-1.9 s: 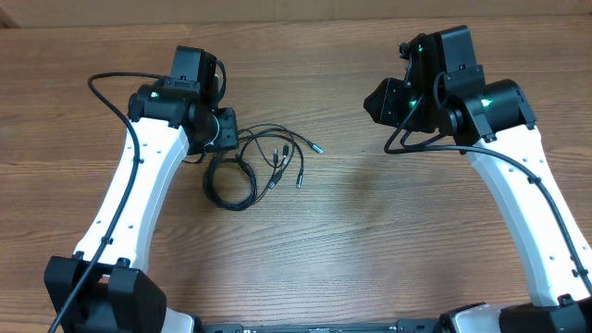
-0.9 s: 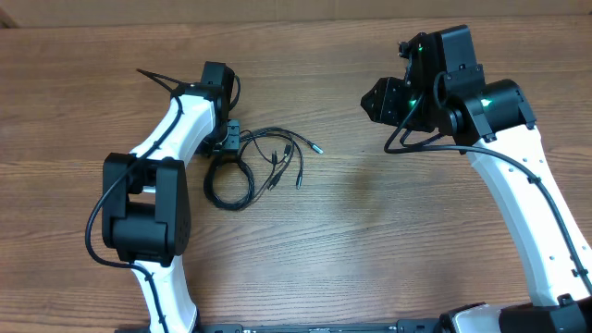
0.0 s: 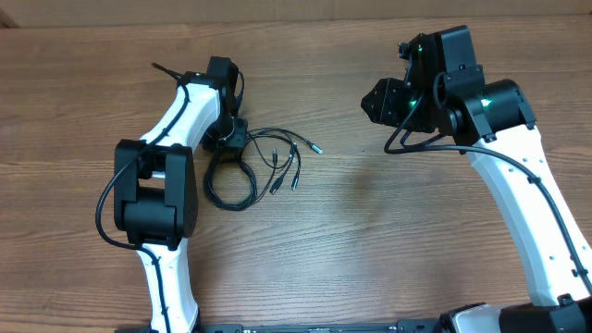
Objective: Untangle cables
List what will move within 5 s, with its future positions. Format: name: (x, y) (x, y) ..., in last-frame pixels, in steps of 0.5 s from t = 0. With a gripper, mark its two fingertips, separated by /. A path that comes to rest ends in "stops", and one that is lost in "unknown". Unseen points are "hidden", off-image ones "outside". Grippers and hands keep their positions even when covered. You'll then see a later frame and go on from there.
thick black cable with silver plug: (248, 169) (258, 150) (267, 132) (274, 119) (276, 116) (271, 119) (277, 121) (293, 120) (299, 120) stops
black USB cable: (253, 167) (261, 144) (268, 121) (274, 106) (276, 103) (270, 105) (267, 114) (277, 126) stops
thin black cable: (252, 172) (261, 148) (269, 124) (276, 109) (277, 106) (271, 107) (270, 119) (280, 132) (284, 133) stops
robot's left gripper: (223, 150)/(232, 151) (219, 107)/(219, 107) (250, 88)/(250, 88) (258, 83)/(258, 83) (259, 83)/(259, 83) (256, 79)/(256, 79) (216, 79)/(216, 79) (231, 124)/(231, 124) (208, 109)/(238, 98) (256, 76)/(273, 75) (275, 83)/(283, 89)
robot's right gripper: (366, 105)/(384, 109) (365, 104)/(382, 108) (332, 117)/(347, 118) (289, 139)/(311, 142) (277, 128)/(297, 132) (284, 134)/(284, 134) (298, 132)/(298, 132) (311, 116)/(311, 116) (314, 113)/(314, 113) stops

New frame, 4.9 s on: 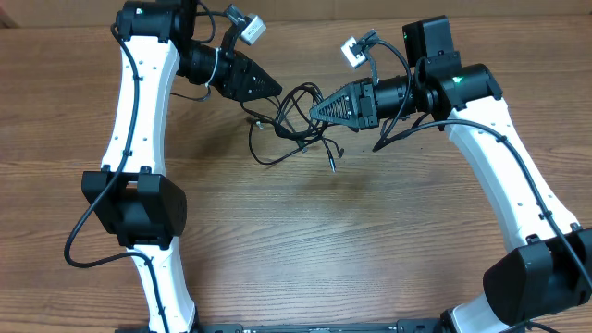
thick black cable with silver plug: (299, 120) (301, 120) (305, 119) (309, 118) (313, 117) (314, 118) (317, 117) (312, 105) (317, 124) (327, 122) (324, 123)
black USB cable: (280, 125) (282, 126) (282, 126) (281, 127) (280, 128) (285, 127) (284, 127) (281, 125) (276, 128) (272, 123) (273, 137)
thin black cable: (284, 130) (285, 130) (284, 131) (282, 132) (281, 132) (286, 131) (282, 130) (277, 132) (268, 133) (260, 127) (263, 142)
robot's left gripper: (273, 84)/(280, 88) (289, 106)/(296, 112) (302, 122)/(302, 122) (268, 113)/(268, 113) (297, 113)/(297, 113) (305, 113)/(305, 113) (314, 113)/(315, 113) (301, 118)/(301, 118) (291, 124)/(292, 124) (296, 115)/(297, 115) (300, 75)/(300, 75)
robot's right gripper: (314, 113)/(314, 113) (314, 113)/(314, 113) (315, 113)/(315, 113) (359, 87)/(381, 92) (321, 90)/(331, 97) (311, 97)/(320, 104) (319, 97)/(321, 98) (320, 82)/(320, 82) (415, 62)/(415, 62) (407, 90)/(419, 98) (370, 94)/(382, 97)

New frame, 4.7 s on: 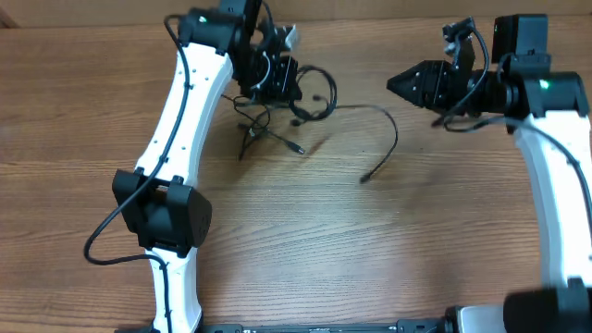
thick black cable with silver plug: (330, 111) (321, 131) (311, 151) (314, 150) (317, 150) (320, 150) (320, 150) (314, 131) (308, 113) (304, 108) (303, 109)
black USB cable: (271, 118) (275, 149) (278, 180) (278, 180) (278, 180) (278, 180) (278, 180) (281, 172) (284, 164) stops
thin black cable: (259, 123) (265, 155) (272, 188) (272, 188) (272, 188) (272, 188) (272, 188) (277, 180) (281, 173) stops
robot's left gripper: (300, 94)/(300, 94) (295, 82)/(298, 81) (280, 90)/(280, 90) (275, 119)/(305, 118) (275, 135)/(303, 142) (277, 135)/(301, 142) (284, 152)/(288, 153) (295, 116)/(295, 116) (305, 97)/(305, 97) (299, 96)/(299, 96) (301, 93)/(301, 93)
robot's right gripper: (389, 86)/(402, 91) (350, 96)/(362, 98) (336, 123)/(347, 114) (393, 99)/(411, 101) (393, 97)/(411, 100) (392, 98)/(410, 100) (390, 98)/(407, 101) (375, 96)/(390, 98) (333, 103)/(347, 100) (311, 98)/(326, 87) (305, 105)/(306, 105)

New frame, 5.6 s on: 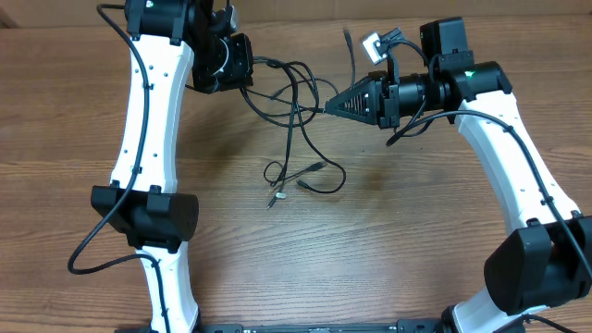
thick black cable with silver plug: (296, 104) (305, 111) (298, 118) (313, 142) (314, 142) (322, 131) (319, 134) (323, 155) (344, 185) stops
black USB cable: (289, 134) (295, 134) (287, 135) (295, 154) (295, 155) (306, 145) (295, 144) (291, 155) (309, 172) stops
thin black cable: (285, 144) (289, 143) (281, 143) (288, 161) (287, 164) (301, 154) (290, 152) (286, 162) (307, 181) stops
robot's left gripper: (248, 83)/(248, 83) (267, 85)/(267, 85) (271, 69)/(271, 69) (307, 98)/(307, 98) (306, 102)/(306, 102) (297, 92)/(297, 92) (233, 71)/(234, 70) (271, 96)/(284, 98) (253, 93)/(300, 101) (267, 124)/(297, 127) (278, 140)/(287, 142)
robot's right gripper: (330, 108)/(330, 108) (371, 104)/(371, 104) (378, 121)/(397, 123) (331, 124)/(345, 121) (336, 112)/(352, 111) (360, 120)/(374, 123) (434, 138)/(451, 145) (413, 133)/(438, 145) (407, 126)/(437, 141) stops

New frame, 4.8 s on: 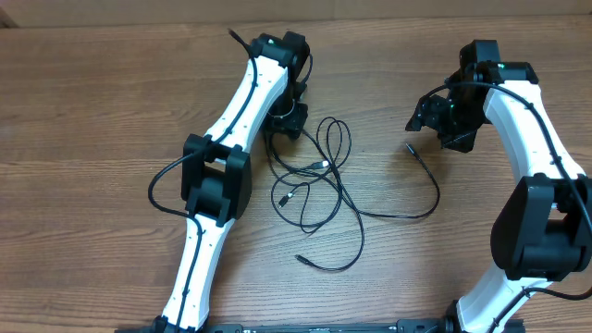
thick black cable with silver plug: (344, 185) (344, 186) (311, 124) (282, 74) (269, 77) (257, 79) (153, 99) (80, 115) (46, 144) (66, 130) (69, 130)
black USB cable: (309, 172) (309, 173) (295, 152) (284, 140) (287, 158) (290, 177) stops
thin black cable: (307, 181) (307, 182) (288, 158) (272, 142) (273, 165) (274, 188) stops
robot's left gripper: (271, 134)/(294, 139) (281, 140)/(281, 140) (274, 37)/(275, 37) outside outside outside outside outside outside outside/(7, 97) (39, 104)/(76, 67)
robot's right gripper: (408, 129)/(439, 144) (408, 134)/(430, 144) (352, 110)/(376, 111) (308, 112)/(334, 113) (300, 102)/(325, 107) (306, 102)/(332, 110) (312, 109)/(340, 115) (313, 110)/(341, 116) (314, 113)/(342, 119) (314, 115)/(343, 120) (321, 110)/(349, 116)

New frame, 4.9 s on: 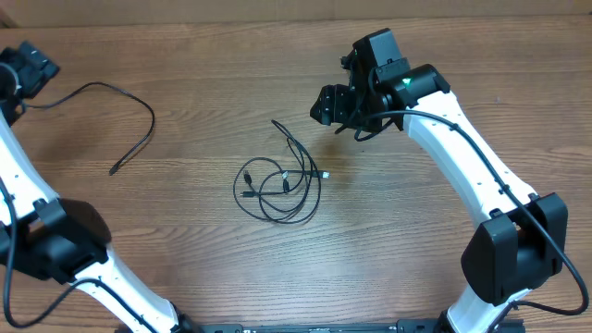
black USB cable: (289, 176) (289, 176) (289, 176) (289, 176) (290, 166) (289, 136) (284, 99) (268, 82) (228, 79) (191, 65) (250, 88)
thin black cable: (273, 188) (273, 188) (273, 188) (273, 188) (273, 179) (277, 167) (281, 158) (284, 158) (279, 161) (274, 165) (265, 160)
robot's left gripper: (20, 114)/(53, 74) (145, 83)/(192, 64) (250, 114)/(290, 101) (295, 134)/(295, 134) (291, 108)/(291, 107) (307, 79)/(307, 79) (271, 10)/(271, 10) outside outside outside outside
robot's right gripper: (315, 114)/(344, 119) (365, 97)/(391, 108) (368, 109)/(396, 119) (370, 118)/(399, 127) (369, 117)/(399, 126) (341, 109)/(367, 118) (326, 117)/(357, 125) (319, 105)/(348, 115) (320, 108)/(350, 119) (321, 111)/(351, 121) (329, 115)/(361, 126)

